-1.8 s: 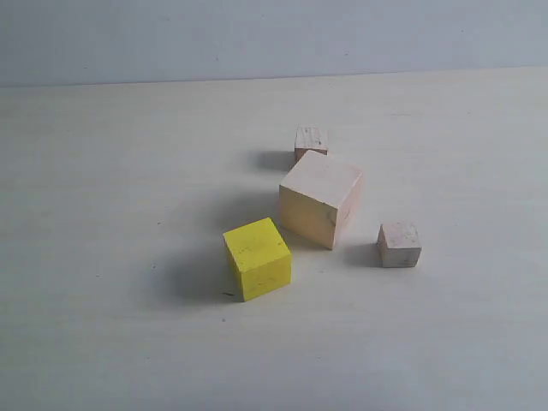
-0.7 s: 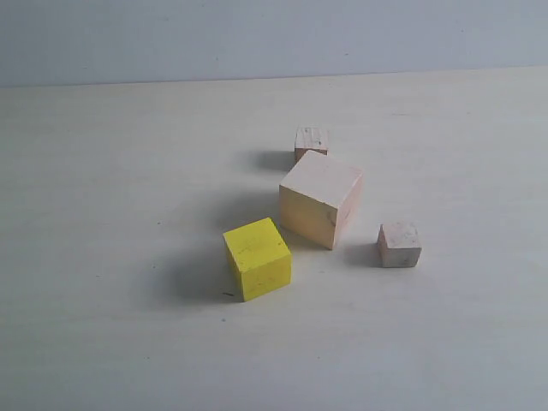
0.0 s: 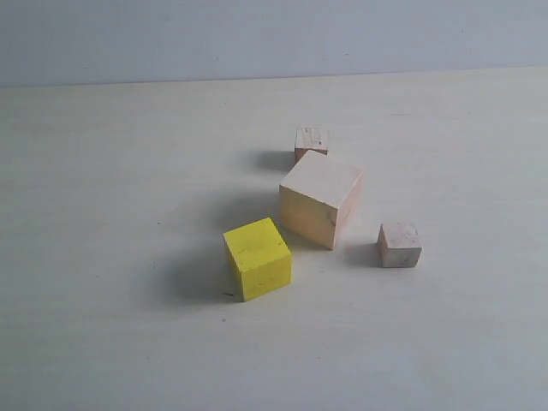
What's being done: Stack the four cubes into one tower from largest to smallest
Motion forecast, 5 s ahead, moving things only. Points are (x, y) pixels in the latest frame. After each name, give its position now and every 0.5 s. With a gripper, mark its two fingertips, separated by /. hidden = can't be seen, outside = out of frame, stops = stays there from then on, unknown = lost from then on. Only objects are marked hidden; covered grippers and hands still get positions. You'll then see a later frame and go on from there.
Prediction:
large wooden cube: (321, 199) (321, 199) (321, 199) (305, 196) (277, 190) (257, 181) (232, 178) (227, 178) stops
robot's right gripper: outside (476, 144)/(476, 144) (449, 149)/(449, 149) (366, 193)/(366, 193) (328, 202)/(328, 202) (292, 181)/(293, 181) (263, 180)/(263, 180) (266, 169)/(267, 169) (266, 160)/(266, 160) (264, 151)/(264, 151) (263, 147)/(263, 147)

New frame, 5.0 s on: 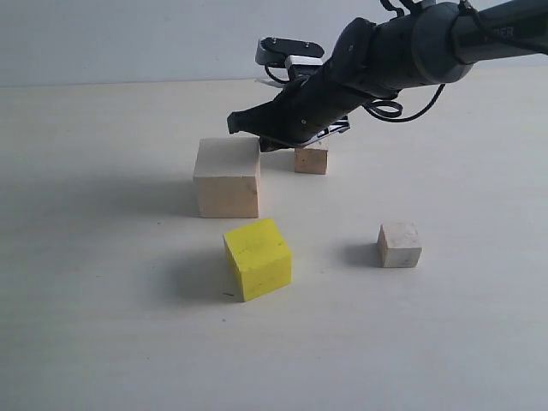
robot's left gripper: outside outside outside outside outside outside outside outside (18, 54)/(19, 54) (30, 116)/(103, 143) (138, 171)/(198, 223)
robot's right gripper: (263, 147)/(263, 147) (262, 147)/(262, 147) (261, 147)/(261, 147) (313, 87)/(313, 87) (416, 0)/(416, 0) outside outside stops

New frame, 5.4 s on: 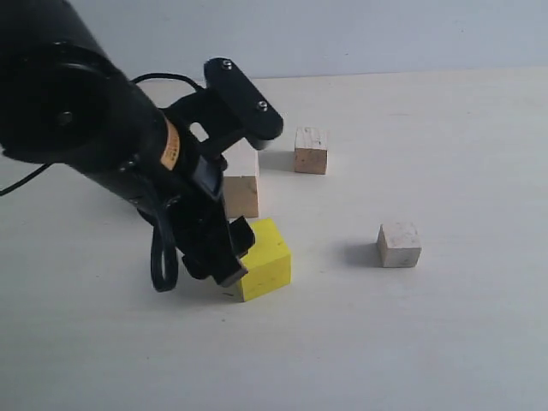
yellow cube: (258, 259) (258, 259) (258, 259) (256, 259) (256, 259) (256, 259) (241, 255) (222, 249) (208, 201) (205, 136) (214, 109)
robot's left gripper: (195, 190)/(237, 256) (218, 195)/(253, 262) (227, 215)/(275, 266) (236, 238)/(263, 297) (245, 221)/(262, 283) (246, 225)/(259, 286) (255, 228)/(267, 281) (225, 248)/(233, 297) (206, 163)/(203, 222) (203, 100)/(197, 155) (214, 92)/(232, 133)

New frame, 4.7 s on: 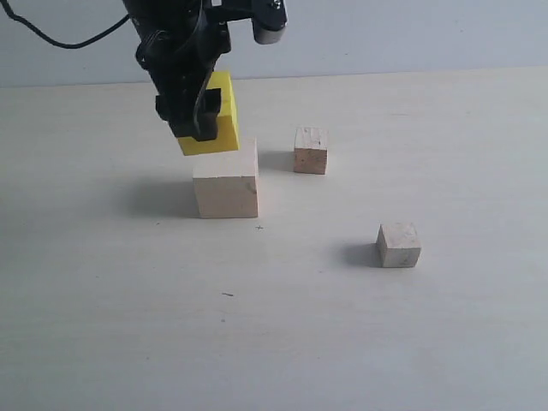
yellow cube: (206, 114) (220, 105) (211, 104) (213, 114) (218, 122) (220, 121) (224, 117) (230, 119) (221, 126) (217, 139) (217, 138)
robot's left gripper: (206, 88)/(207, 137) (206, 83)/(239, 117) (191, 87)/(237, 108) (193, 107)/(242, 116) (202, 115)/(253, 115) (198, 123)/(249, 120) (206, 118)/(257, 114) (207, 117)/(258, 116) (198, 120)/(250, 120) (191, 133)/(243, 135) (192, 135)/(244, 134)

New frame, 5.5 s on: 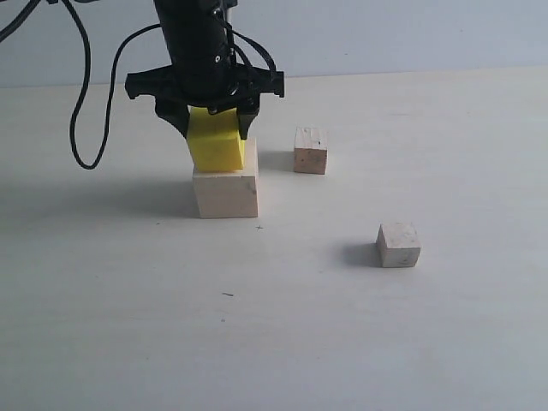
robot's left gripper: (192, 135)/(244, 134) (189, 134)/(244, 134) (190, 134)/(245, 135) (191, 133)/(245, 136) (190, 113)/(251, 116) (203, 50)/(212, 51) outside outside outside outside outside
robot's right gripper: outside outside outside outside outside outside outside (471, 151)/(472, 151) (437, 176)/(437, 176) (441, 110)/(441, 110) (401, 132)/(401, 132)

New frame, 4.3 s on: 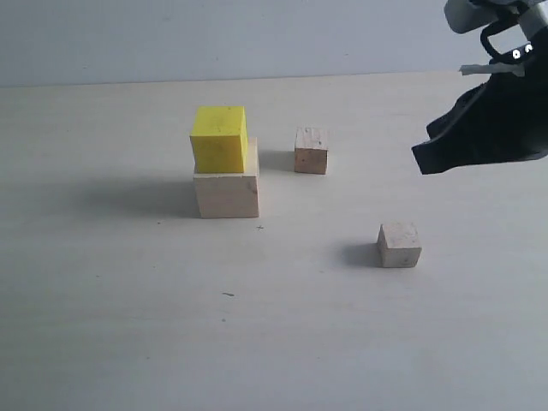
small wooden cube: (311, 151) (311, 151) (311, 151) (311, 151) (311, 151) (311, 151) (311, 151) (311, 151) (311, 151) (310, 151) (310, 123)
robot's right gripper: (432, 136)/(432, 136) (422, 100)/(423, 100) (383, 122)/(384, 121) (390, 93)/(390, 93) (324, 81)/(344, 82) (294, 107)/(340, 117) (293, 106)/(338, 120) (286, 112)/(332, 124) (291, 137)/(335, 146) (290, 143)/(329, 150) (289, 137)/(327, 139)

